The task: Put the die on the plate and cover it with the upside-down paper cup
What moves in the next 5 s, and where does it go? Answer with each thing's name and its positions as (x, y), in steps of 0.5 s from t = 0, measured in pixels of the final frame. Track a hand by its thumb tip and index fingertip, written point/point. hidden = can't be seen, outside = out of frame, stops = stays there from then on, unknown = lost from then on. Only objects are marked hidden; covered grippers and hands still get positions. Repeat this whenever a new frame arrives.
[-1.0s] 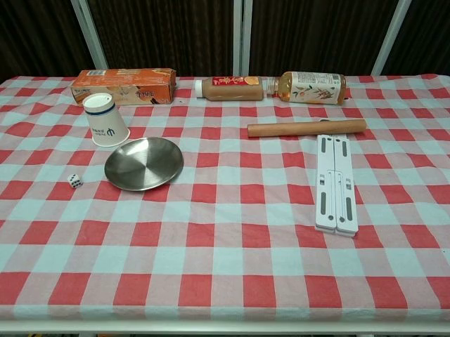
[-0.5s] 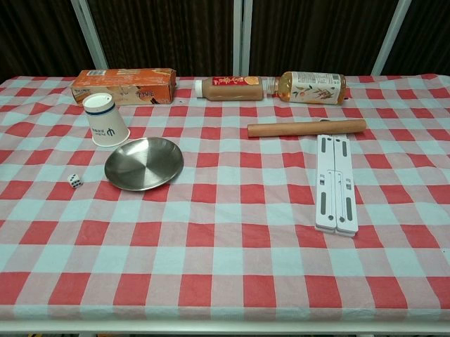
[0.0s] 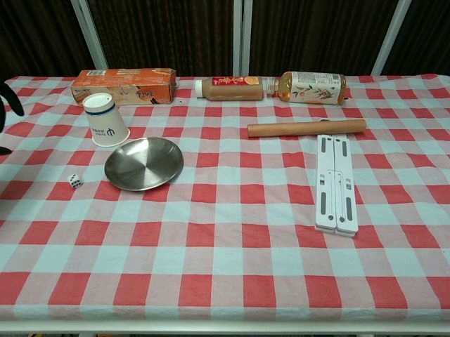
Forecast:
white die: (75, 181) (75, 181) (75, 181) (77, 177) (89, 165) (132, 155) (158, 157) stops
black robot hand: (11, 152)/(22, 114) (60, 185)/(68, 157) (71, 188)/(76, 170) (76, 183)/(80, 170) (90, 170)/(90, 159) (125, 155)/(129, 140) (107, 135)/(117, 102) (87, 124)/(92, 92) (103, 125)/(106, 94) (113, 126)/(115, 98) (112, 117)/(108, 94)

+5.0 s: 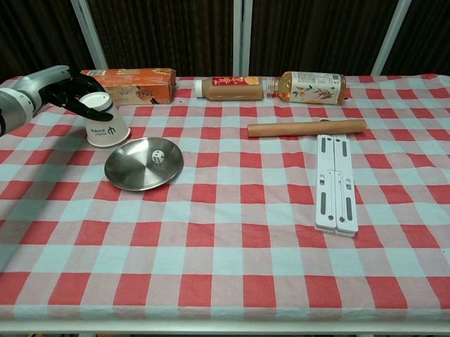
white paper cup: (103, 121) (131, 117) (151, 138) (145, 150) (144, 145) (135, 152) (142, 144) (141, 141) (141, 157) (139, 139) (139, 152)
black robot hand: (112, 117)/(108, 94) (139, 115)/(139, 88) (160, 140)/(161, 111) (153, 152)/(157, 124) (152, 147)/(153, 119) (143, 155)/(145, 128) (151, 146)/(151, 119) (150, 142)/(149, 116) (148, 159)/(150, 131) (148, 140)/(147, 113) (146, 154)/(148, 127)

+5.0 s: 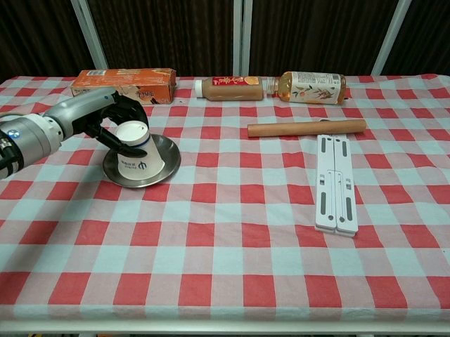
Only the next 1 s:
white paper cup: (139, 152) (105, 110) (81, 121)
black robot hand: (146, 154)/(148, 127) (115, 109)/(110, 83) (87, 117)/(88, 90)

